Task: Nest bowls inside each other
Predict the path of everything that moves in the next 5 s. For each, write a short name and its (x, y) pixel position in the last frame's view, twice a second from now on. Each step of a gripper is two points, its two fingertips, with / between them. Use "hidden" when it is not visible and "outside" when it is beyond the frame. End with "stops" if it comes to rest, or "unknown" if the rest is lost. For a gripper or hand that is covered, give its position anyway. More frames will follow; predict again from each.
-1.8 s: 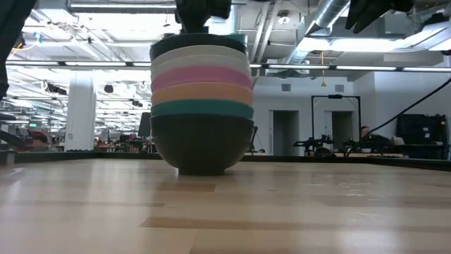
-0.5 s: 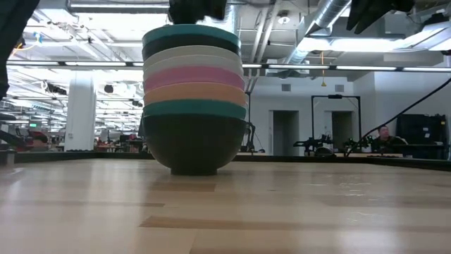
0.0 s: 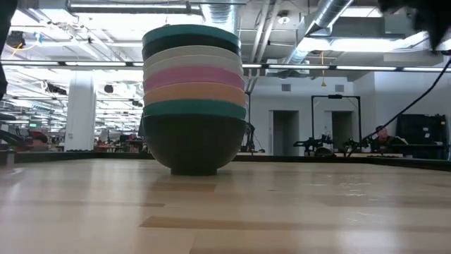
green bowl: hidden hidden hidden hidden hidden hidden (387, 50) (271, 3) (213, 0) (203, 10) (206, 30)
robot's left gripper: outside outside outside outside outside outside outside outside outside (120, 24)/(118, 13) (122, 32)/(121, 23)
robot's right gripper: (423, 45)/(422, 52) outside outside outside outside outside (410, 73)/(410, 73) (290, 19)/(290, 20) (236, 13)/(237, 15) (226, 40)/(227, 41) (240, 51)/(242, 52)

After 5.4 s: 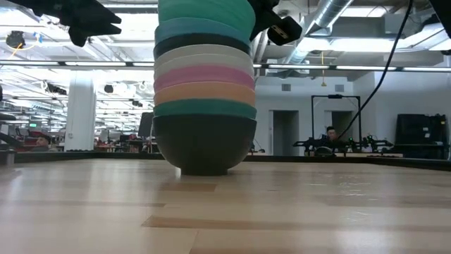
green bowl: (206, 32) (206, 47) stops
robot's left gripper: (123, 32)/(122, 23) (123, 31)/(123, 23) outside outside outside outside (127, 64)/(125, 57) (126, 82)/(125, 76) stops
robot's right gripper: (242, 48)/(243, 48) (235, 33)/(252, 47) outside outside outside outside (342, 13)/(332, 18) (360, 109)/(343, 101) (354, 119)/(337, 104) (334, 34)/(324, 32) outside

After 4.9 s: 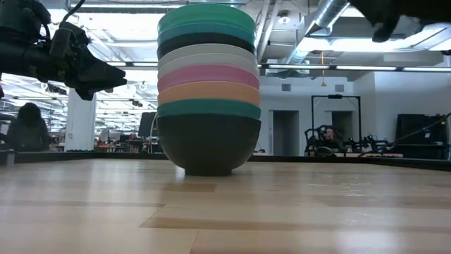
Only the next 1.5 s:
robot's right gripper: outside outside/(357, 18) (344, 75)/(342, 82) (344, 76)/(342, 82)

